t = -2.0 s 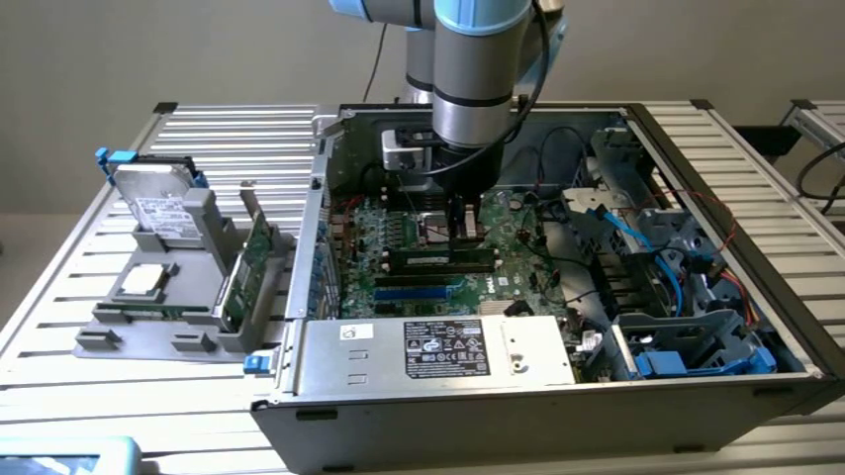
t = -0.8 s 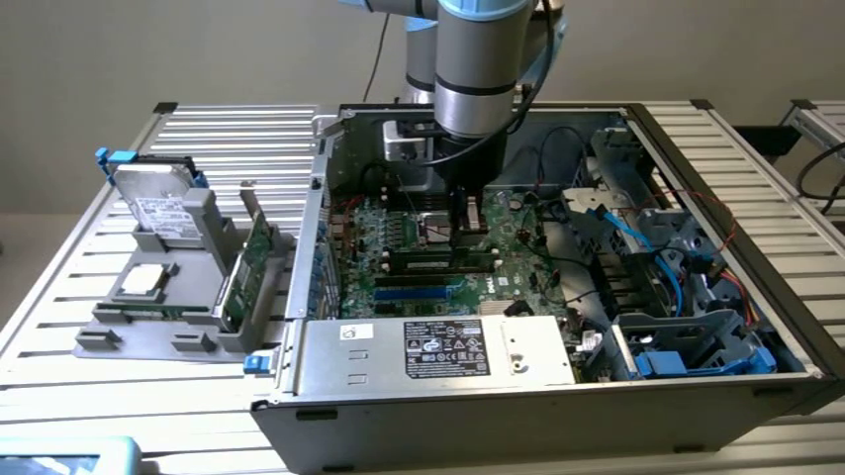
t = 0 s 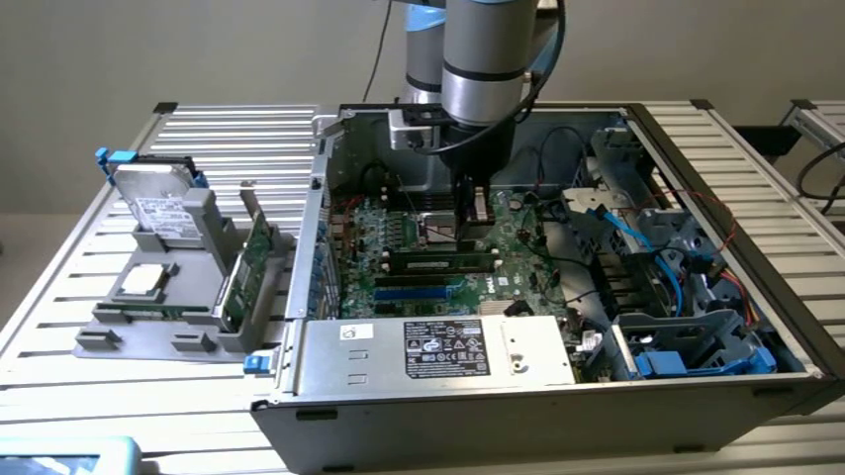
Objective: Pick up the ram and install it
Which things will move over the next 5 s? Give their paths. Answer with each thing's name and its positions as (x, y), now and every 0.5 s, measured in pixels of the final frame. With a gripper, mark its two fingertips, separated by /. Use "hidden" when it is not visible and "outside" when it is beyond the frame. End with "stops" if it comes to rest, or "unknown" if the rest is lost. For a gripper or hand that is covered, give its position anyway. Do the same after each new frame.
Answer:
gripper: (463, 239)/(465, 249) (463, 239)/(465, 249) (463, 239)/(465, 249) (463, 241)/(465, 248) (464, 244)/(464, 244) (470, 244)/(470, 244) (470, 247)/(470, 247) stops

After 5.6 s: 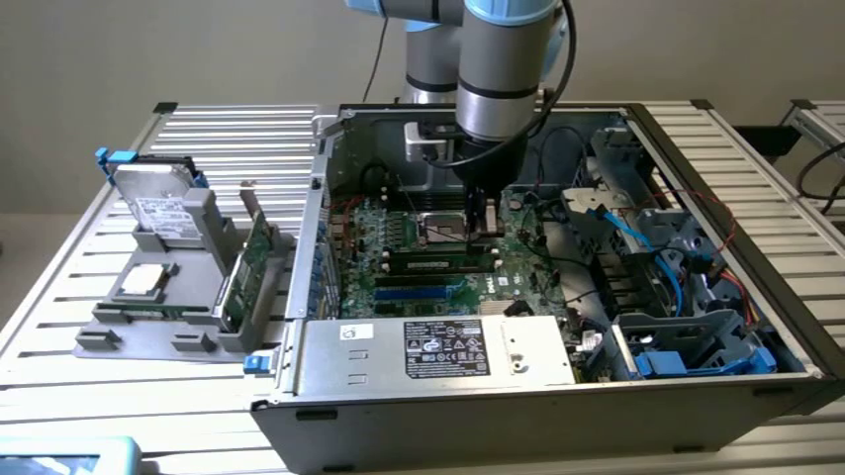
gripper: (474, 253)/(474, 253) (474, 253)/(474, 254) (474, 254)/(474, 254) (474, 255)/(474, 255) (474, 255)/(474, 255) (474, 253)/(474, 253) (469, 250)/(469, 251) (459, 251)/(459, 251) (446, 251)/(446, 251) (432, 251)/(432, 252) (419, 252)/(419, 252)

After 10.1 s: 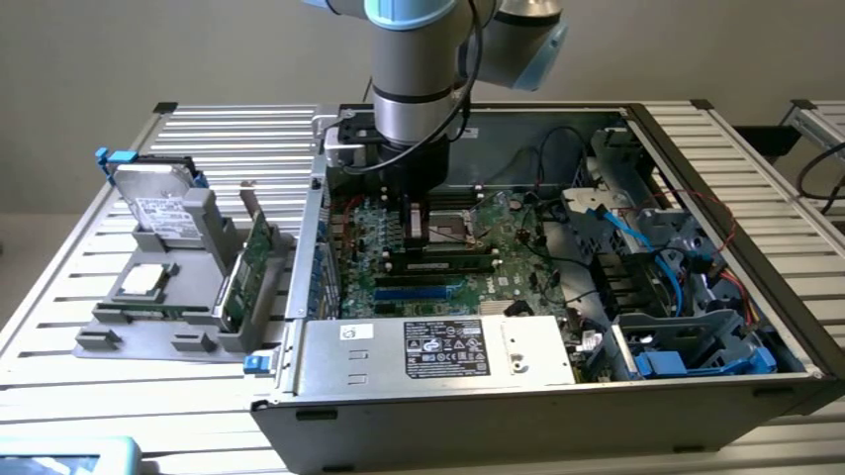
gripper: (414, 257)/(414, 257) (414, 257)/(414, 257) (414, 257)/(414, 257) (415, 254)/(415, 254) (422, 250)/(422, 250) (432, 247)/(432, 248) (439, 246)/(439, 247) stops

